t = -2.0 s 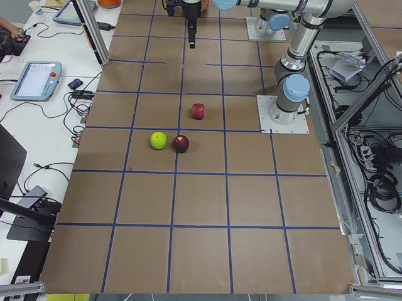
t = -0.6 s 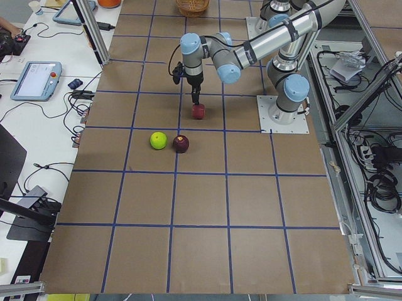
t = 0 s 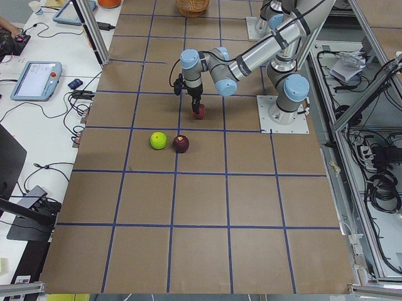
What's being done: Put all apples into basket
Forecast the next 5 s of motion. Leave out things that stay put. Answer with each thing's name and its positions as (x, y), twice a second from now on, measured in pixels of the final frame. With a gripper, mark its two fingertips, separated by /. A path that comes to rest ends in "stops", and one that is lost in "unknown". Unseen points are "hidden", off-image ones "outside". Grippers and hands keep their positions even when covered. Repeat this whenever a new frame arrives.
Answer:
red apple: (198, 111) (195, 97) (193, 83) (190, 70) (189, 65) (188, 59) (188, 56) stops
robot's left gripper: (198, 113)/(199, 100) (196, 117)/(198, 105) (194, 109)/(193, 98) (191, 73)/(188, 63) (191, 61)/(188, 52) (188, 62)/(185, 51) (180, 67)/(179, 54) (179, 97)/(179, 84) (183, 133)/(184, 118) (182, 149)/(184, 134) (181, 151)/(183, 136)
robot's right gripper: outside outside outside outside outside outside outside (185, 27)/(186, 18) (183, 55)/(182, 46) (187, 62)/(185, 53) (191, 63)/(189, 54)

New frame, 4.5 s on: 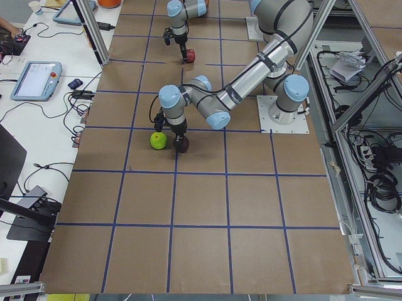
red apple: (189, 56) (188, 56) (187, 56) (180, 35) hidden hidden hidden hidden hidden hidden hidden
dark red apple: (181, 144) (181, 140) (182, 137) (180, 116) (179, 86) (178, 60) (178, 60) (178, 60) hidden hidden hidden
robot's left gripper: (182, 148)/(184, 133) (181, 151)/(183, 135) (181, 146)/(183, 133) (182, 122)/(181, 110) (177, 78)/(175, 68) (180, 64)/(178, 55) (180, 63)/(178, 51) (169, 70)/(168, 57) (162, 99)/(164, 85) (158, 129)/(162, 114) (154, 140)/(158, 125)
robot's right gripper: (187, 62)/(185, 53) (191, 63)/(188, 54) (192, 63)/(190, 55) (183, 44)/(182, 36) (181, 13)/(182, 7) outside outside outside outside outside (176, 22)/(179, 15)

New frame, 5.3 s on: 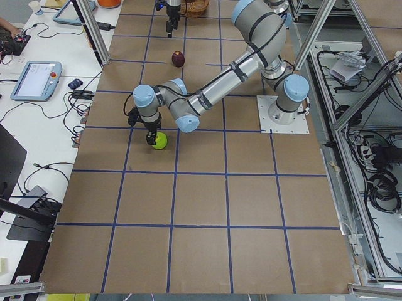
green apple: (158, 140) (159, 139) (160, 131) (161, 118) (167, 93) (174, 67) (180, 59) (182, 57) (179, 58) stops
robot's left gripper: (155, 143)/(159, 128) (157, 146)/(161, 131) (157, 145)/(161, 131) (159, 128)/(161, 114) (166, 101)/(165, 88) (175, 73)/(171, 62) (185, 60)/(181, 50) (184, 64)/(180, 55) (177, 62)/(174, 51) (171, 61)/(169, 49) (181, 53)/(180, 40)
robot's right gripper: (171, 38)/(176, 30) (173, 54)/(178, 46) (177, 64)/(181, 55) (178, 65)/(181, 57) (175, 57)/(178, 50) (173, 24)/(174, 17) (180, 1)/outside outside (192, 2)/outside (187, 0)/outside (177, 17)/(178, 9)

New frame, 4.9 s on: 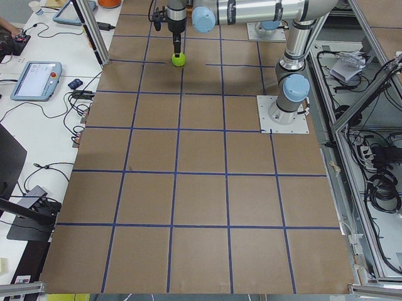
green apple: (178, 59) (178, 59) (178, 59) (178, 59) (179, 59) (179, 59) (178, 52) (177, 47) hidden hidden hidden
robot's left gripper: (177, 57)/(176, 44) (188, 46)/(187, 33) stops
robot's right gripper: (179, 12)/(179, 4) (169, 37)/(173, 29) (171, 54)/(175, 45) (174, 59)/(177, 50) (176, 63)/(179, 54) (177, 64)/(179, 55) (176, 63)/(178, 54) (172, 40)/(175, 32) (177, 12)/(178, 5) (186, 2)/outside (190, 3)/outside

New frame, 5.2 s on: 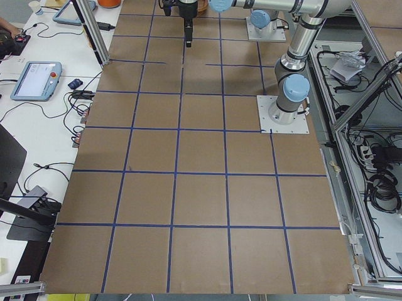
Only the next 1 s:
robot's right gripper: (190, 2)/outside outside outside

